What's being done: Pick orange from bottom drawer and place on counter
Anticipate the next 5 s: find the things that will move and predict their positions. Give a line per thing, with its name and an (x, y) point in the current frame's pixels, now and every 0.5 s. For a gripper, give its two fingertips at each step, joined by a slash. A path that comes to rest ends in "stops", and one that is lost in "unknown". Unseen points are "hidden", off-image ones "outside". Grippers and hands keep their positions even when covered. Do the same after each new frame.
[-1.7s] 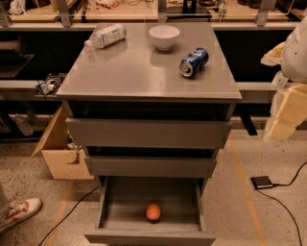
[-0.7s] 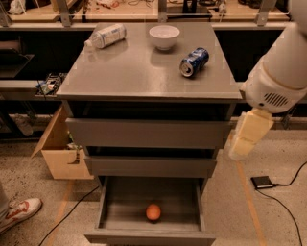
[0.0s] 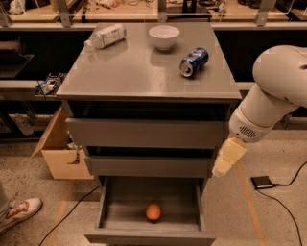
robot gripper: (217, 174)/(232, 116) (210, 177)/(227, 122) (197, 185)/(217, 136) (180, 195)/(203, 155) (163, 205)/(190, 173) (160, 203)/(193, 180) (157, 202)/(196, 186) (149, 201)/(189, 191) (140, 202)/(181, 195) (137, 203)/(177, 200) (134, 203)/(173, 204)

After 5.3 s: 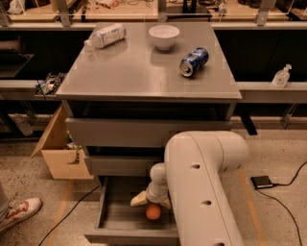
robot gripper: (131, 204)/(170, 208) (131, 204)/(169, 208) (129, 205)/(167, 209) (128, 205)/(166, 210) (128, 204)/(166, 211) (129, 204)/(167, 212) (130, 205)/(167, 213) (137, 208)/(163, 214) (142, 210)/(158, 214) (143, 209)/(159, 213) (143, 206)/(160, 211)

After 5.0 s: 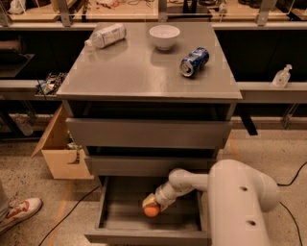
orange: (152, 209) (153, 208) (154, 208) (158, 206) (161, 204) (164, 200) (165, 193) (169, 188) (172, 184) (177, 177) (182, 165)
robot gripper: (143, 206)/(160, 211) (145, 205)/(160, 210) (146, 205)/(161, 209) (149, 203)/(163, 207) (152, 201)/(165, 205) (155, 199)/(165, 200) (156, 193)/(164, 192) (160, 189)/(168, 183) (163, 185)/(172, 178) (166, 178)/(178, 169) (172, 168)/(184, 156)

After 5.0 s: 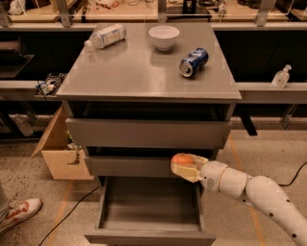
orange: (182, 165) (183, 155) (181, 142) (180, 125) (178, 110) (174, 102) (172, 98) (162, 87) (152, 79) (140, 72) (131, 67)
robot gripper: (172, 168)/(184, 156) (172, 160)/(185, 145) (170, 148)/(184, 131) (168, 132)/(183, 113) (166, 119)/(182, 96) (162, 112)/(178, 87) (159, 108)/(176, 84) (150, 98)/(165, 72) (140, 89)/(154, 64) (129, 81)/(143, 58) (120, 76)/(134, 55)

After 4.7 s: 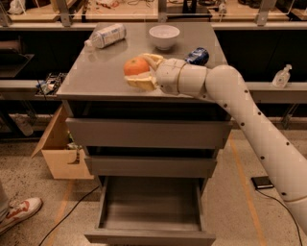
orange: (136, 69) (129, 67) (121, 64) (116, 63) (115, 63) (114, 63) (112, 64) (112, 65) (116, 64) (118, 65) (116, 67)
robot gripper: (125, 78)/(139, 56) (118, 75)/(132, 54) (111, 71)/(124, 53) (106, 69)/(119, 52) (104, 69)/(118, 52) (103, 69)/(116, 53) (101, 70)/(115, 53) (100, 73)/(118, 52) (98, 80)/(129, 47) (107, 75)/(141, 40) (120, 69)/(159, 32)

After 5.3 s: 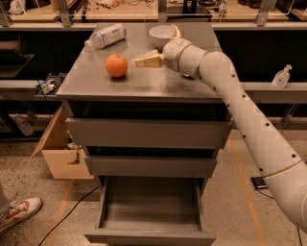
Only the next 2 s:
robot gripper: (133, 62)/(173, 26) (149, 54)/(192, 20) (163, 45)/(212, 11) (167, 43)/(217, 9) (177, 36)/(231, 6)

